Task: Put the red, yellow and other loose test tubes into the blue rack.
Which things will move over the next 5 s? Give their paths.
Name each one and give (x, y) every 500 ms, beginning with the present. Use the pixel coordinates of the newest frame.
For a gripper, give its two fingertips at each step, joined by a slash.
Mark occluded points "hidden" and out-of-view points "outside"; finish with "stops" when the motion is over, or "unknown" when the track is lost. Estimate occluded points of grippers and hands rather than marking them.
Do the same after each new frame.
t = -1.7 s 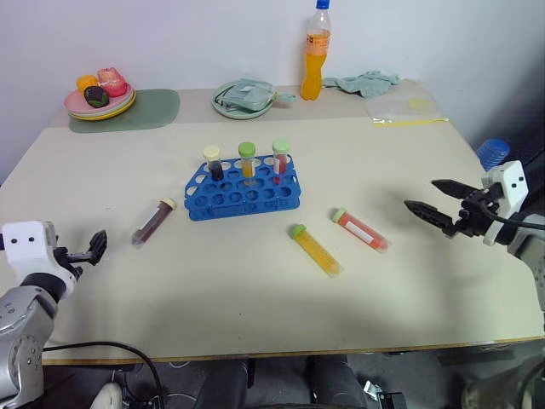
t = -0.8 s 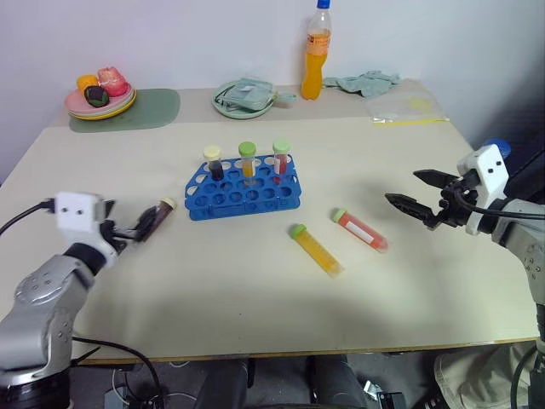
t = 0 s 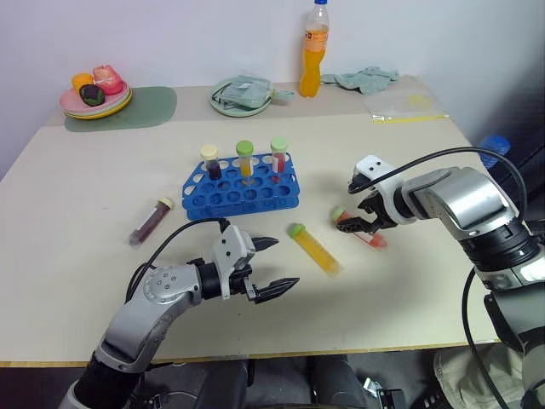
red test tube with green cap: (359, 228) (330, 179) (296, 154) (281, 163) (281, 166) (281, 174) (282, 181) (282, 181) (282, 181) (282, 181) hidden
yellow test tube with green cap: (315, 249) (315, 249) (314, 249) (313, 248) (313, 247) (313, 247) (315, 246) (320, 245) (321, 244) (293, 216) (250, 174)
left gripper: (300, 278)/(279, 241) (281, 255)/(256, 227) (264, 228)/(235, 207) (264, 222)/(234, 204) (268, 230)/(237, 210) (267, 233)/(237, 214) (266, 241)/(237, 222) (271, 265)/(247, 239) (279, 287)/(258, 253) (246, 253)/(220, 227) (221, 210)/(186, 196)
right gripper: (336, 226)/(351, 193) (316, 176)/(331, 157) (287, 147)/(304, 140) (272, 152)/(289, 150) (273, 156)/(289, 154) (268, 161)/(291, 152) (282, 177)/(309, 163) (310, 214)/(331, 199) (311, 242)/(328, 227) (286, 219)/(299, 206) (242, 178)/(257, 166)

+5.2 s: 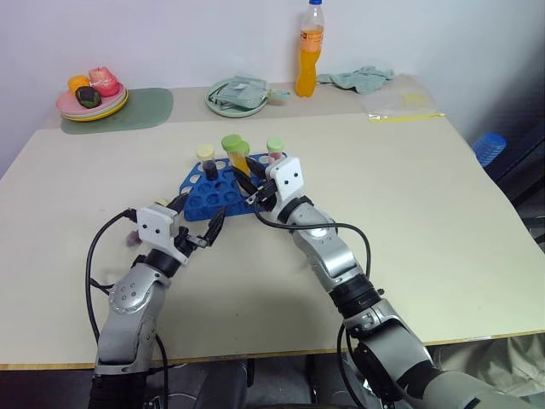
yellow test tube with green cap: (240, 165) (241, 170) (243, 185) (238, 186) (238, 186) (238, 186) (253, 184) (252, 184) stops
dark test tube with cream cap: (149, 222) (149, 222) (146, 224) (141, 226) (141, 226) (130, 218) (157, 175) (180, 173) (203, 172) (214, 172) (211, 177)
left gripper: (225, 205)/(188, 193) (231, 216)/(195, 202) (228, 219)/(193, 206) (175, 193)/(136, 181) (163, 228)/(135, 213) (141, 218)/(124, 213) (169, 171)/(147, 172) (191, 169)/(171, 169) (213, 166)/(194, 167) (224, 164)/(205, 166) (221, 173)/(202, 174)
right gripper: (231, 166)/(246, 157) (232, 171)/(246, 164) (219, 173)/(250, 150) (218, 153)/(253, 119) (246, 233)/(260, 188) (242, 233)/(257, 188) (270, 244)/(290, 210) (272, 243)/(292, 211) stops

